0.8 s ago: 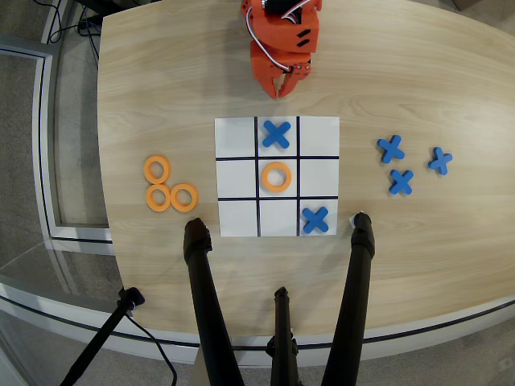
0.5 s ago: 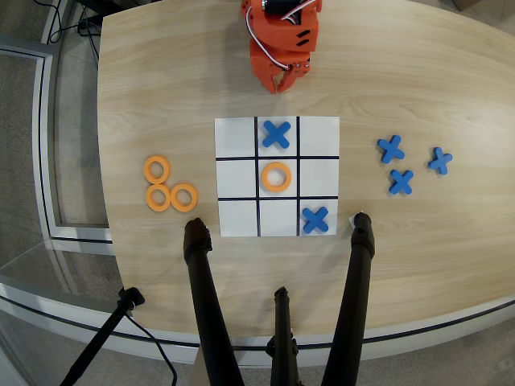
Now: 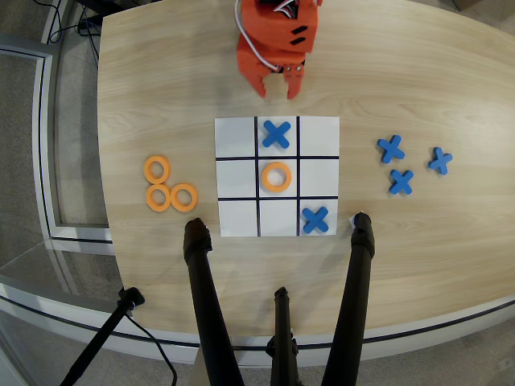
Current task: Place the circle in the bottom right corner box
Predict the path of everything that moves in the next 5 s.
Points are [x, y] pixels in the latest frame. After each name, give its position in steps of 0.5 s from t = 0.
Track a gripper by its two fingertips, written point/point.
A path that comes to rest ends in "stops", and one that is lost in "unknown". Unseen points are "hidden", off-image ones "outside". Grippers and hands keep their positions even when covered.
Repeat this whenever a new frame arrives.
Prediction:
orange ring: [184, 197] [184, 197] [184, 197] hidden hidden hidden hidden hidden [179, 131] hidden hidden
gripper: [276, 98]/[261, 96] [239, 169]/[224, 163] [207, 196]/[194, 188] [195, 201]/[181, 191] [195, 208]/[181, 198] [198, 204]/[184, 195] [202, 190]/[189, 179] [204, 171]/[192, 159] [191, 141]/[182, 126] [181, 111]/[180, 109] [183, 105]/[182, 103]

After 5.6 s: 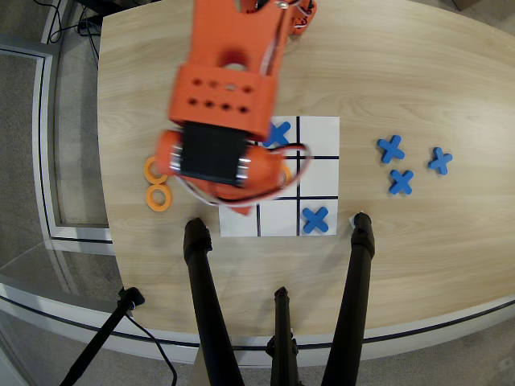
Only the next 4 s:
gripper: [245, 181]/[242, 179] [261, 173]/[258, 172] [252, 155]/[250, 154] [255, 146]/[253, 145] [255, 145]/[251, 143] [243, 172]/[231, 166] [267, 122]/[251, 120] [258, 89]/[258, 89] [199, 48]/[199, 47]

